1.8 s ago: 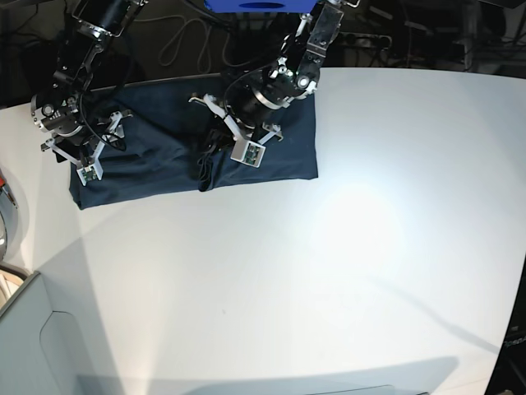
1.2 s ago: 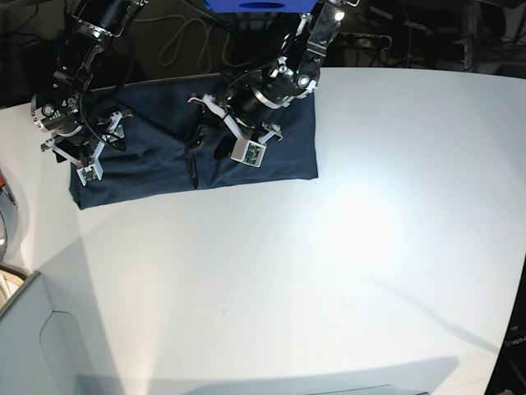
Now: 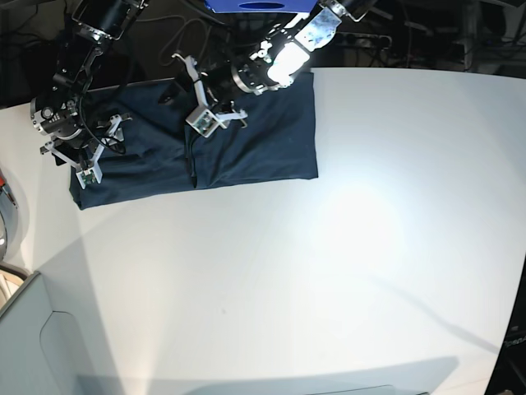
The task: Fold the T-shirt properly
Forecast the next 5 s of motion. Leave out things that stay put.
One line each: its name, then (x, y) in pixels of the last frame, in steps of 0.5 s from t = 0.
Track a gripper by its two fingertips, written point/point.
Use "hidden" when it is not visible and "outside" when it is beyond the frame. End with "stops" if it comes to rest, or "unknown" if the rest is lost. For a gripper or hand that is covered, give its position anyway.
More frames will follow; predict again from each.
dark blue T-shirt: (189, 136) (189, 136) (189, 136) (189, 136) (189, 136) (189, 136) (188, 136) (183, 136) (183, 137) (201, 137) (218, 137)
robot's left gripper: (190, 131)/(171, 114) (218, 157)/(196, 139) (264, 136)/(243, 120) (190, 132)/(173, 113) (231, 166)/(208, 149) (404, 173)/(378, 174) (381, 156)/(358, 159) (357, 158)/(334, 160) (333, 164)/(310, 165) (315, 171)/(293, 171) (318, 169)/(295, 170)
robot's right gripper: (109, 155)/(82, 162) (109, 155)/(81, 163) (109, 160)/(81, 167) (109, 162)/(81, 169) (99, 170)/(71, 176) (82, 170)/(48, 170) (90, 163)/(58, 163) (81, 164)/(79, 164) (83, 192)/(81, 193) (219, 183)/(217, 185) (245, 159)/(243, 161)

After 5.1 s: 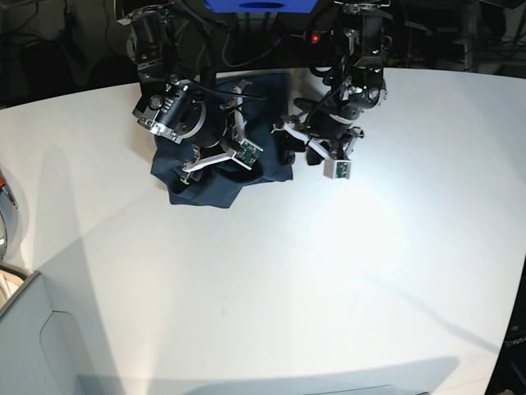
robot's left gripper: (323, 167)/(300, 167) (402, 160)/(378, 166) (423, 152)/(400, 160) (423, 153)/(400, 160) (423, 156)/(400, 163) (424, 158)/(401, 166) (424, 159)/(402, 166) (441, 152)/(419, 160) (333, 156)/(311, 161) (305, 148)/(284, 151) (285, 146)/(264, 149)
robot's right gripper: (243, 158)/(241, 161) (269, 138)/(252, 167) (195, 174)/(170, 197) (198, 169)/(196, 170) (223, 132)/(222, 133) (259, 106)/(258, 107) (263, 83)/(255, 112) (245, 120)/(231, 150) (198, 159)/(175, 184) stops

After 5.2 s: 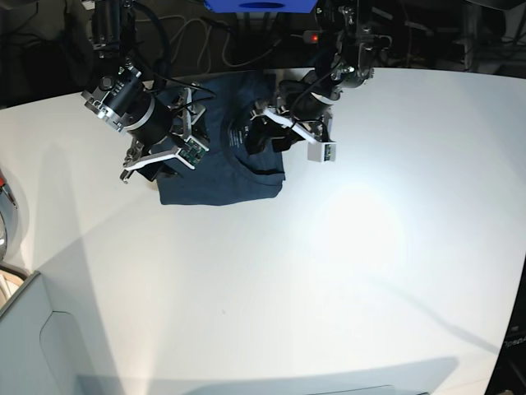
dark blue T-shirt: (216, 139) (215, 139) (214, 139) (216, 137) (229, 135) (231, 135) (233, 134) (230, 137) (206, 149) (197, 156) (193, 149)
robot's left gripper: (286, 151)/(265, 153) (273, 150)/(251, 151) (262, 151)/(261, 152) (273, 153)/(272, 153) (289, 141)/(288, 141) (300, 135)/(279, 135) (320, 127)/(299, 130) (300, 139)/(297, 140) (257, 192)/(254, 191) (221, 220)/(219, 217) (225, 258)/(210, 237)
robot's right gripper: (197, 156)/(174, 180) (197, 157)/(174, 182) (197, 157)/(174, 182) (197, 157)/(174, 181) (198, 157)/(175, 182) (198, 157)/(175, 182) (198, 158)/(175, 183) (197, 159)/(175, 183) (141, 189)/(112, 205) (105, 185)/(75, 194) (108, 172)/(78, 182)

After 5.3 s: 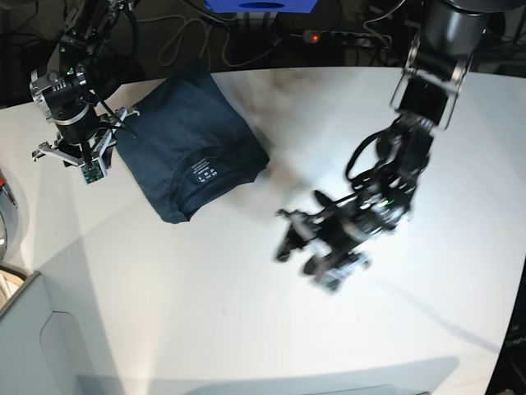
dark blue T-shirt: (191, 145) (198, 146) (201, 146) (201, 146) (221, 146) stops
robot's left gripper: (320, 283)/(297, 273) (429, 184)/(408, 185) (414, 171)/(393, 174) (421, 155)/(401, 158) (442, 144)/(423, 151) (450, 138)/(430, 144) (484, 113)/(464, 121) (480, 93)/(462, 102) (459, 30)/(459, 30) (393, 15)/(393, 15) (368, 4)/(368, 4)
robot's right gripper: (97, 173)/(90, 175) (115, 142)/(114, 142) (117, 140)/(116, 140) (113, 137)/(112, 137) (162, 113)/(162, 114) (128, 127)/(128, 128) (177, 123)/(176, 124) (144, 127)/(144, 127) (94, 77)/(93, 77) (128, 27)/(128, 27) (164, 19)/(163, 19)

